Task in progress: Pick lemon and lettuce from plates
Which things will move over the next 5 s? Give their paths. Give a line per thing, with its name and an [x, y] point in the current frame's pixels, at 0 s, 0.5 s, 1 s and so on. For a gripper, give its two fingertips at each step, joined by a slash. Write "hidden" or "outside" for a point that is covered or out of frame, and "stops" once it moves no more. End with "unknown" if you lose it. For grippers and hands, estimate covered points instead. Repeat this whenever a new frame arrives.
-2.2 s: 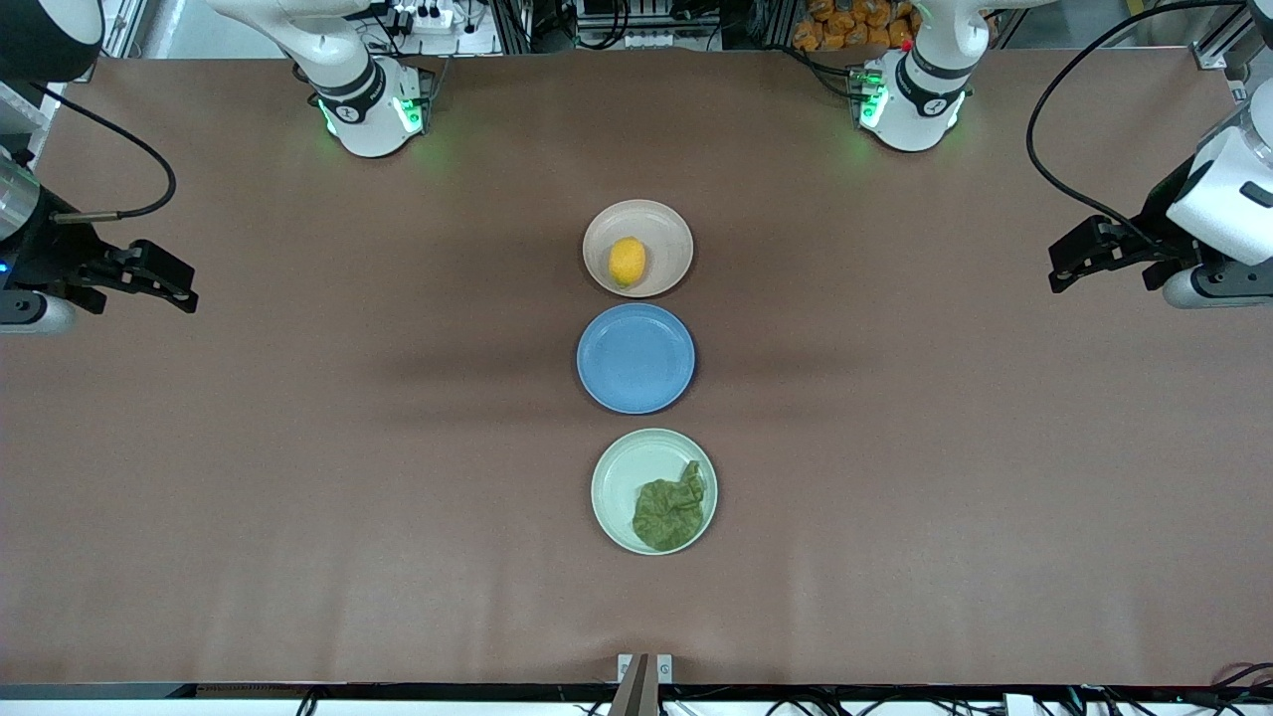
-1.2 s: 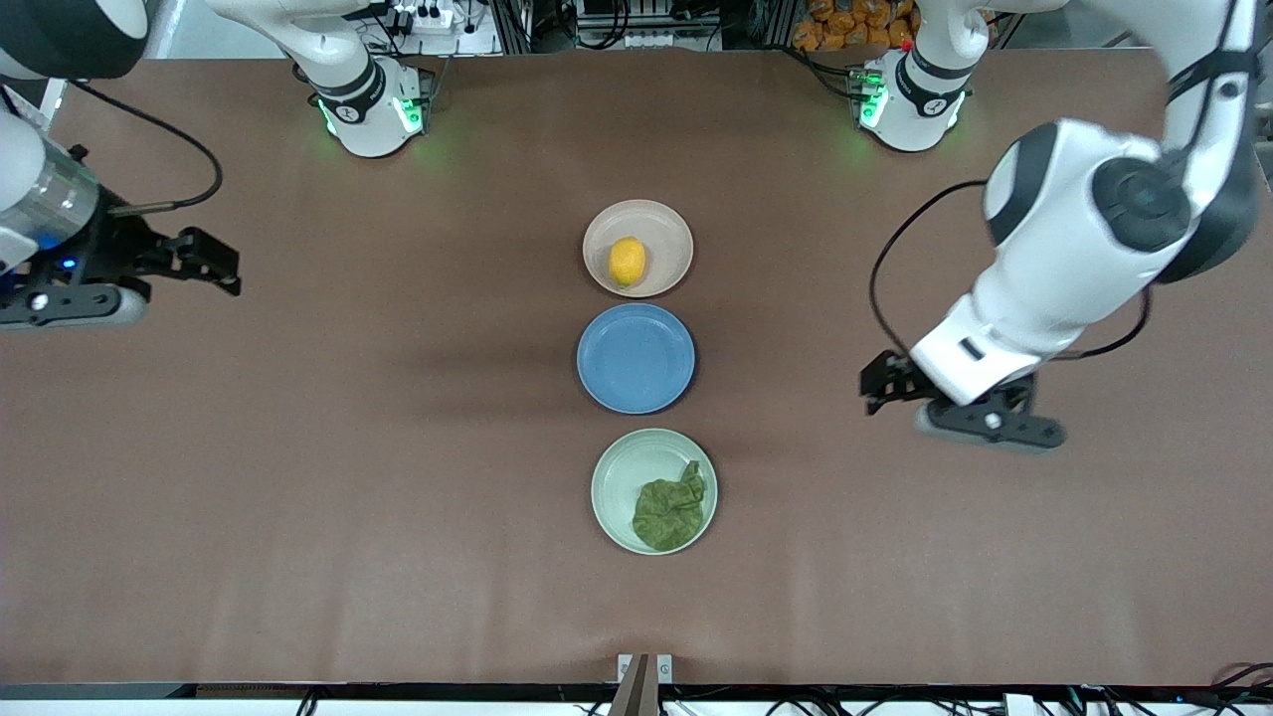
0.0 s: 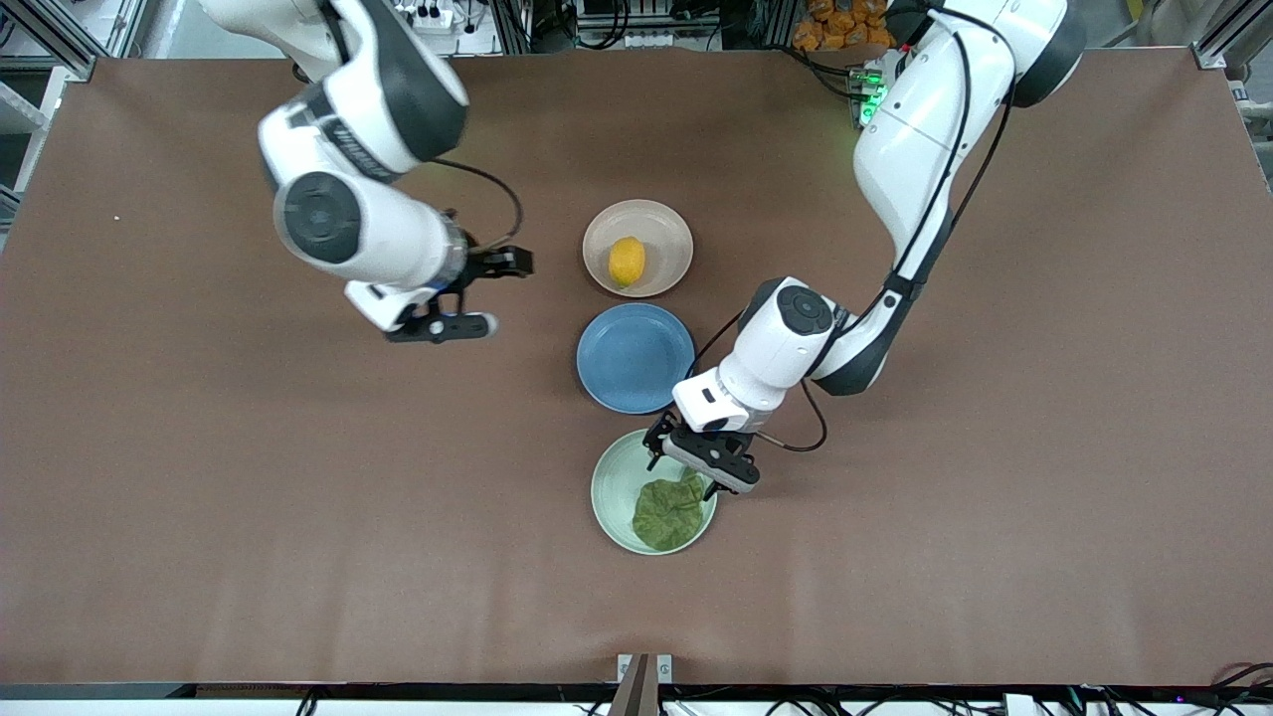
yellow lemon: [627, 261] [627, 261] [627, 261] [627, 261] [627, 261] [627, 262] [614, 270] [594, 283] [482, 341] [422, 362] [403, 366]
green lettuce leaf: [668, 509] [668, 509] [668, 509] [668, 509] [668, 509] [667, 510] [667, 513] [668, 517] [741, 534] [858, 495] [914, 421]
robot's left gripper: [651, 469]/[703, 496] [660, 475]/[708, 503] [650, 468]/[697, 498] [656, 474]/[700, 503] [657, 479]/[697, 505] [662, 484]/[692, 504] [667, 490]/[684, 501] [684, 510]/[687, 511] [730, 510]/[731, 510] [880, 477]/[881, 477] [935, 413]/[936, 413]
robot's right gripper: [458, 274]/[520, 269] [545, 261]/[602, 270] [590, 247]/[642, 255] [597, 253]/[645, 261] [601, 255]/[648, 264] [605, 259]/[647, 267] [613, 263]/[645, 269] [582, 280]/[617, 286] [467, 344]/[502, 345] [399, 369]/[434, 367] [387, 371]/[420, 367]

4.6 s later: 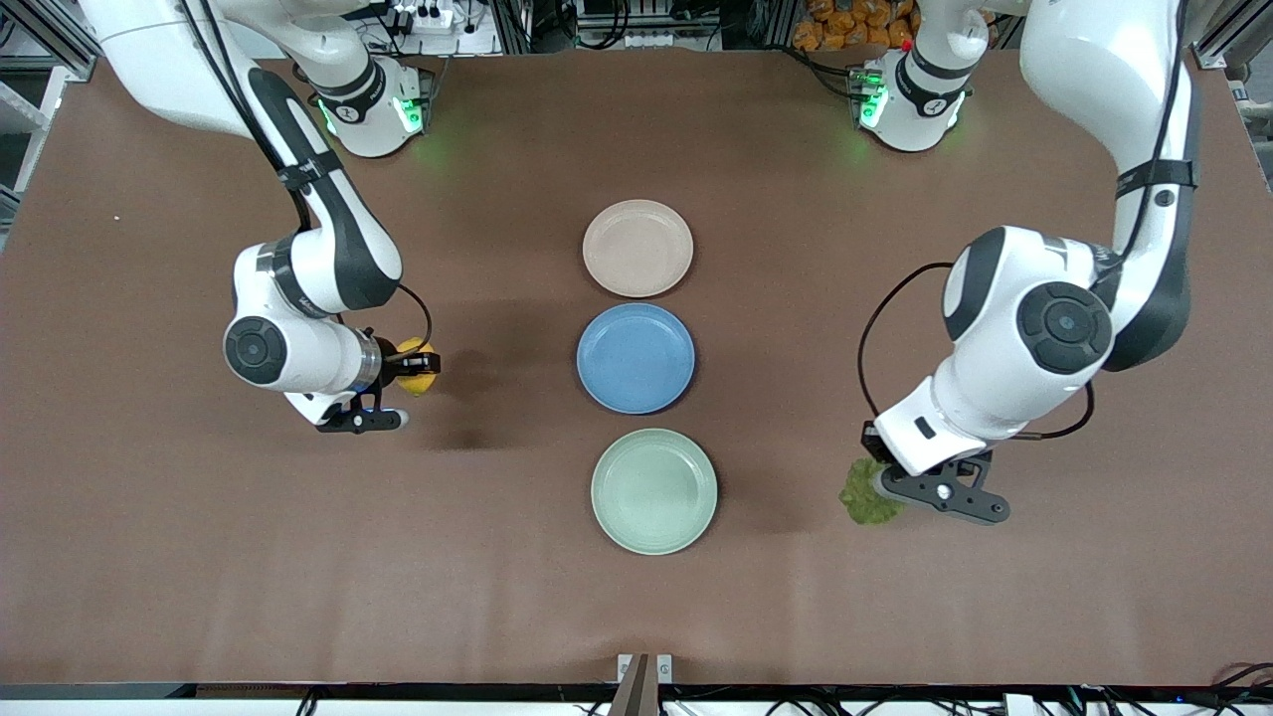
green lettuce leaf: [873, 489] [919, 412] [927, 388] [924, 397] [926, 418] [930, 438] stops
robot's left gripper: [889, 470]/[891, 470] [939, 403]/[940, 404] [949, 385]/[951, 386] [939, 390]/[940, 390] [938, 401]/[953, 403] [963, 400]/[1027, 406] [1021, 374]/[1103, 381] [1038, 348]/[1123, 346] [1075, 332]/[1163, 329] [1084, 310]/[1171, 307] [1091, 287]/[1177, 282]
robot's right gripper: [398, 369]/[433, 367] [385, 371]/[419, 366] [371, 370]/[414, 365] [331, 361]/[384, 357] [228, 364]/[290, 366] [158, 331]/[228, 332] [151, 320]/[226, 317] [166, 318]/[242, 313] [141, 317]/[220, 314] [118, 312]/[202, 311] [101, 289]/[188, 289]

